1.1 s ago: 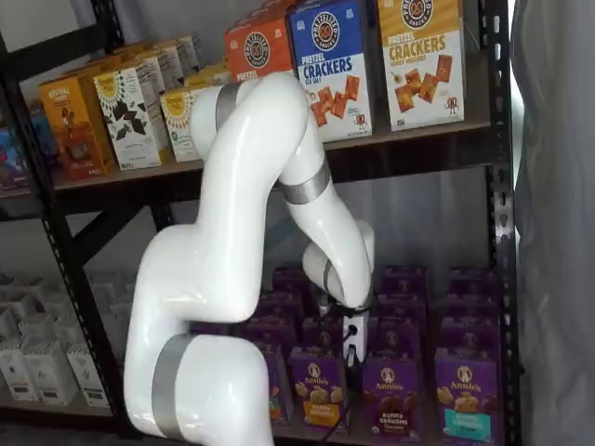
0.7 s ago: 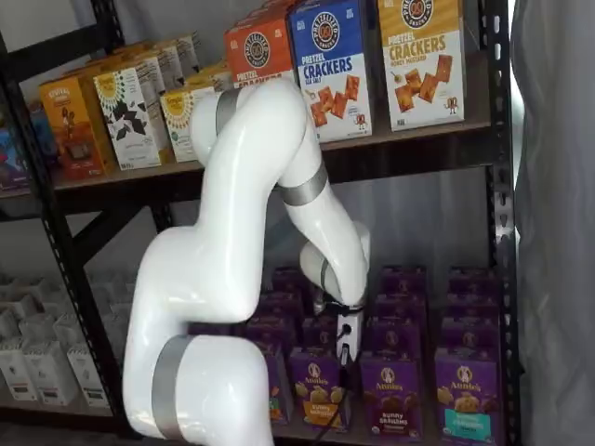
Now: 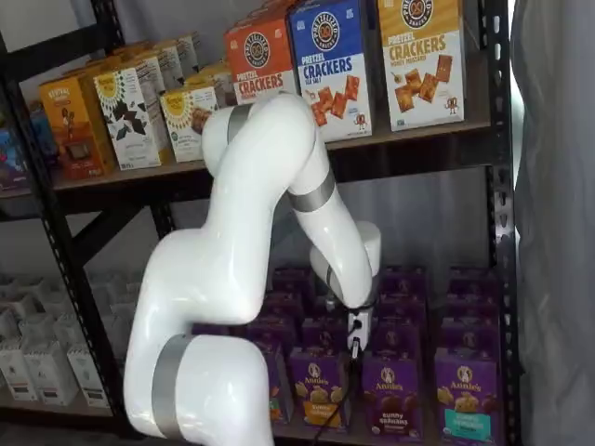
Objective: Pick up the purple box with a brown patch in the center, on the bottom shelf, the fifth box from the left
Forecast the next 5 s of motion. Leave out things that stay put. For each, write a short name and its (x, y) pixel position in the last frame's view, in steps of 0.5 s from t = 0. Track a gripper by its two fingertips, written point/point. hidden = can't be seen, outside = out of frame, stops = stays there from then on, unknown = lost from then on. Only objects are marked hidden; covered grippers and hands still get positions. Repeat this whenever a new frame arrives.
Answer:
purple Annie's box with brown patch: (391, 396) (391, 396) (391, 396) (391, 396) (391, 396) (391, 396) (391, 395) (391, 395) (389, 399) (386, 403) (378, 405)
gripper: (356, 372)/(361, 339) (365, 376)/(369, 344) (372, 381)/(376, 353) (375, 385)/(379, 356) (376, 382)/(379, 360) (375, 380)/(377, 360) (375, 380)/(377, 362) (375, 378)/(376, 365) (373, 379)/(375, 367) (369, 383)/(371, 371) (361, 384)/(363, 372)

